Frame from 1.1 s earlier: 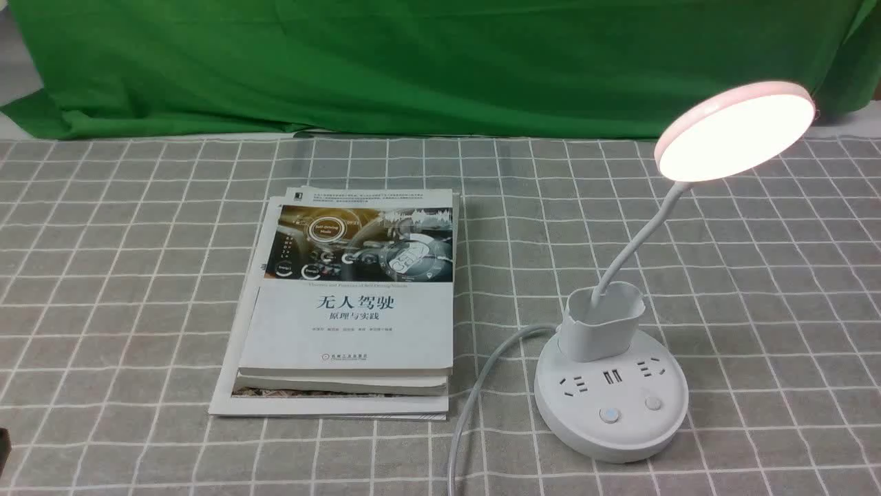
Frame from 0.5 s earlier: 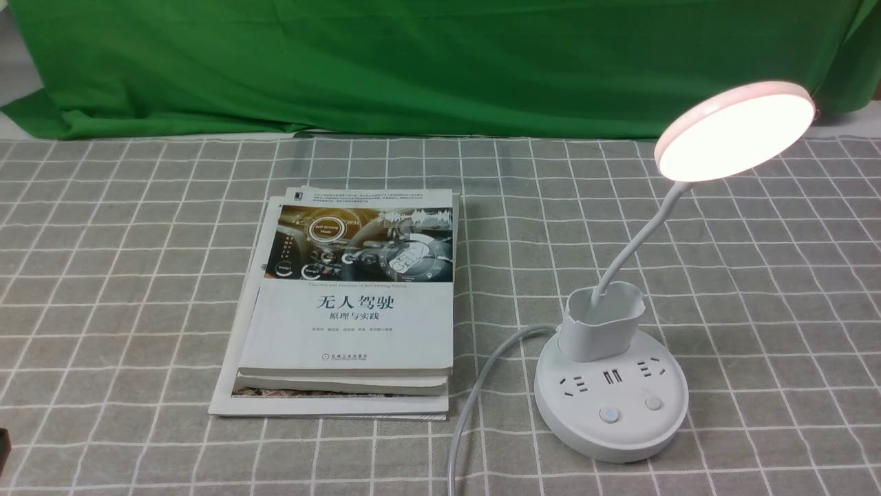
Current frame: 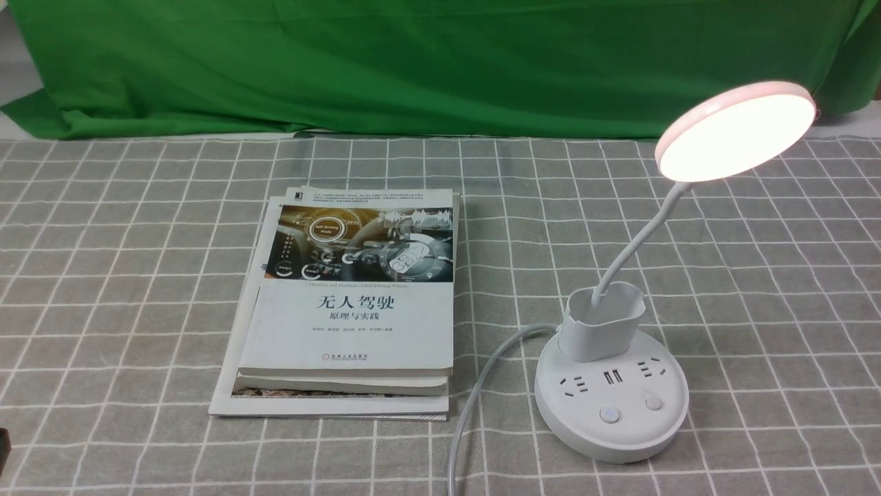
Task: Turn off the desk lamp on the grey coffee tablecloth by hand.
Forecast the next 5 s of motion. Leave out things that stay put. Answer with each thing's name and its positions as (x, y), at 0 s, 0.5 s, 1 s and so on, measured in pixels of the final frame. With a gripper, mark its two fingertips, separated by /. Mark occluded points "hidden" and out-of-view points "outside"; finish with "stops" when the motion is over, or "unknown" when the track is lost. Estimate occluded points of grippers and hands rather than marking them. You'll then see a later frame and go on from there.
robot's right gripper: outside outside outside outside (757, 356)/(762, 355) (656, 386)/(660, 385) (647, 390)/(651, 388) (642, 393)/(647, 390) (637, 366)/(642, 363) (642, 394)/(648, 391) (647, 357)/(654, 354)

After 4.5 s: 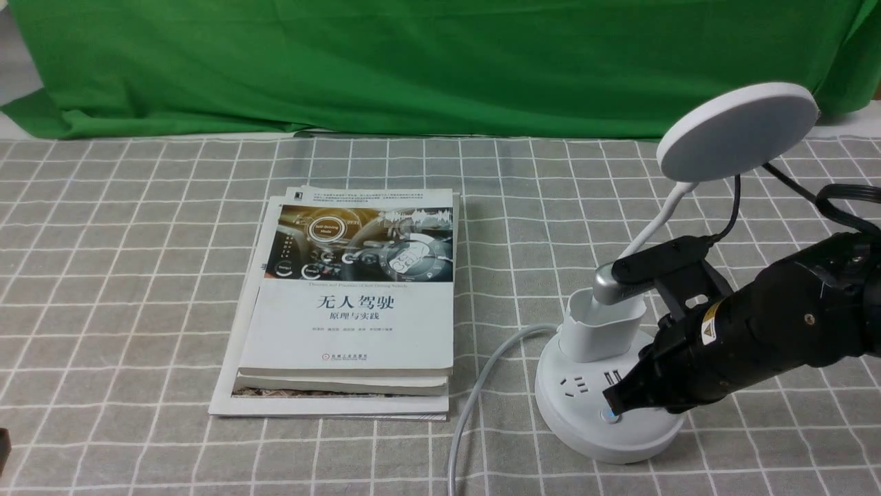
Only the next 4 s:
robot's right gripper: (642, 394)/(648, 391) (647, 357)/(654, 354) (759, 387)/(763, 386) outside outside outside outside outside outside

